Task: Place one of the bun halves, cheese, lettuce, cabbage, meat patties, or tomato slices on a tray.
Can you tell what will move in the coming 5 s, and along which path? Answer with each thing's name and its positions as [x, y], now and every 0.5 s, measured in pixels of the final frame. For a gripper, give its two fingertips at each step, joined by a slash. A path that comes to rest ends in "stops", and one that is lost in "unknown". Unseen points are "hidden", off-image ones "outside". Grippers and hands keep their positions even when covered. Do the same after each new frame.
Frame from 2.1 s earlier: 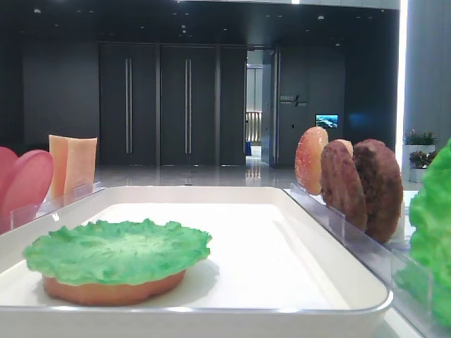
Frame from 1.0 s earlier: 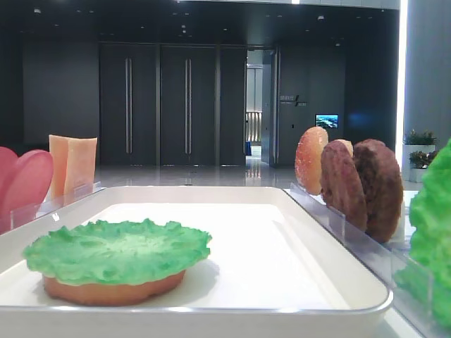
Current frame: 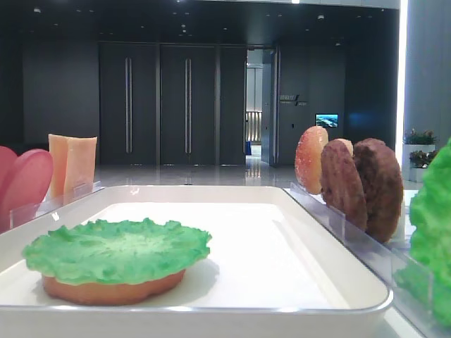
red tomato slice: [25, 192] [25, 192] [25, 192] [25, 192] [25, 192] [25, 192] [24, 192] [22, 192] [21, 189] [32, 128] [48, 58]
robot's left gripper: outside outside outside/[44, 110] outside/[67, 148] [28, 173]/[92, 173] [14, 177]/[73, 181] [12, 176]/[59, 181] [16, 177]/[23, 178] [12, 174]/[17, 175] [24, 112]/[29, 112] [43, 24]/[48, 23]

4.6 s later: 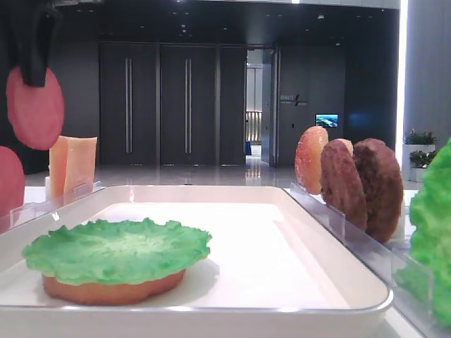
red tomato slice: [35, 107] [53, 42] [74, 60] [96, 81] [132, 150] [141, 179] [141, 190] [140, 202] [132, 214] [123, 232] [120, 241]
robot's left gripper: [24, 87]/[30, 87] [34, 23]/[39, 21] [29, 20]/[35, 16] [68, 58]/[73, 52] [111, 135]/[116, 130] [117, 164]/[122, 159] [110, 175]/[115, 170] [115, 196]/[120, 191] [108, 206]/[130, 186] [58, 240]/[127, 188] [27, 159]/[91, 121]

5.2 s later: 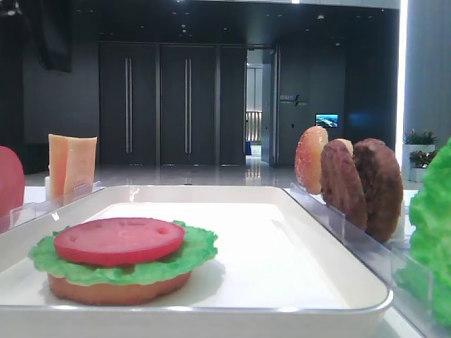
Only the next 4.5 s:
robot's left gripper: outside/[52, 77] outside/[6, 40] outside outside stops

